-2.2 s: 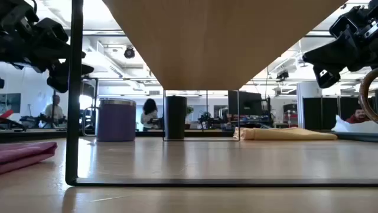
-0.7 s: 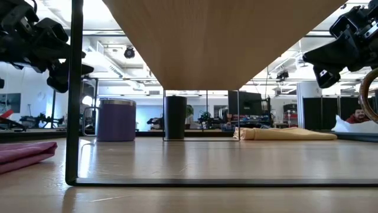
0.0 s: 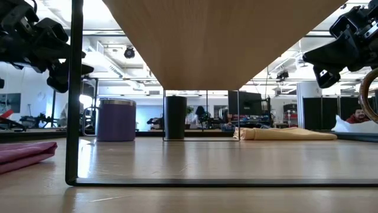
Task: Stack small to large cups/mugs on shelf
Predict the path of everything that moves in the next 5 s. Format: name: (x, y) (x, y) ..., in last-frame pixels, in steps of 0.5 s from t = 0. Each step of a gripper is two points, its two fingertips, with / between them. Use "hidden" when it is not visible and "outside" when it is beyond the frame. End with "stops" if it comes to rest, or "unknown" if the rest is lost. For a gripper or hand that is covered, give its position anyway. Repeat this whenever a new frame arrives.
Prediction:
left gripper: (86, 55)/(94, 69) (86, 55)/(94, 69) (86, 55)/(94, 69) (86, 54)/(94, 68) (87, 52)/(95, 67) (93, 48)/(98, 64) (96, 30)/(99, 49) (98, 23)/(100, 41) (99, 19)/(101, 37) (98, 32)/(99, 46) (98, 45)/(96, 54)
right gripper: (303, 56)/(304, 60) (305, 46)/(303, 52) (311, 26)/(306, 34) (315, 19)/(311, 27) (317, 16)/(312, 23) (312, 21)/(308, 28) (303, 15)/(299, 22) (294, 8)/(290, 16) (301, 25)/(300, 32) (300, 29)/(300, 34) (299, 33)/(300, 37)

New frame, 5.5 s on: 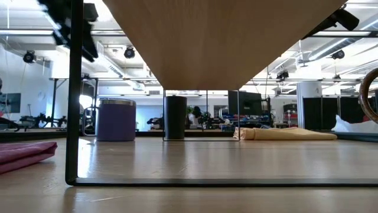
purple mug with steel rim: (113, 120) (113, 120) (113, 120) (113, 120) (113, 120) (113, 117) (113, 111) (113, 104) (131, 44) hidden hidden
left gripper: (97, 57)/(93, 62) (85, 69)/(80, 71) (87, 77)/(81, 80) (88, 85)/(84, 86) (91, 99)/(87, 98) (95, 107)/(92, 106) (94, 103)/(91, 102) (93, 99)/(89, 98) (110, 44)/(106, 43) outside outside
right gripper: (298, 36)/(301, 40) (298, 36)/(301, 40) (297, 38)/(300, 41) (297, 40)/(299, 43) (297, 41)/(299, 45) (297, 41)/(299, 45) (297, 41)/(299, 45) (297, 41)/(299, 45) (297, 42)/(299, 46) (294, 42)/(296, 46) (292, 41)/(294, 45)

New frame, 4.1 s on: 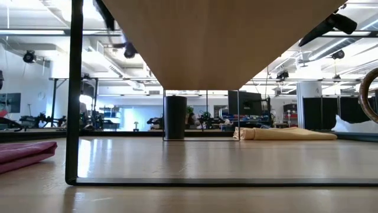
left gripper: (114, 31)/(110, 30) outside outside outside outside outside outside (163, 76)/(156, 77) (167, 85)/(160, 86) (171, 93)/(164, 94) (173, 98)/(167, 98)

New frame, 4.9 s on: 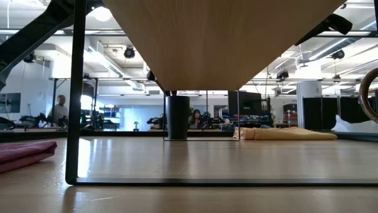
tall black cup: (178, 117) (172, 103) (167, 90) (132, 46) hidden hidden hidden hidden hidden hidden hidden
left gripper: (174, 101)/(168, 101) (169, 86)/(162, 87) (163, 72)/(157, 73) (125, 28)/(118, 30) outside outside outside outside outside outside outside
right gripper: (293, 42)/(295, 46) (293, 42)/(295, 46) (293, 42)/(295, 46) (291, 42)/(293, 46) (273, 41)/(275, 45) (289, 26)/(292, 30) outside outside outside outside outside

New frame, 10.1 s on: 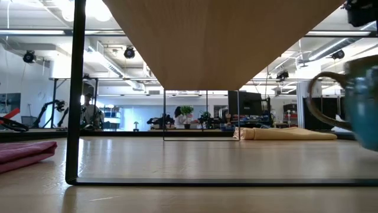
teal ceramic mug with brown handle: (370, 102) (359, 108) (361, 109) (361, 109) (361, 109) (361, 108) (361, 108) (356, 95) (344, 65) hidden hidden

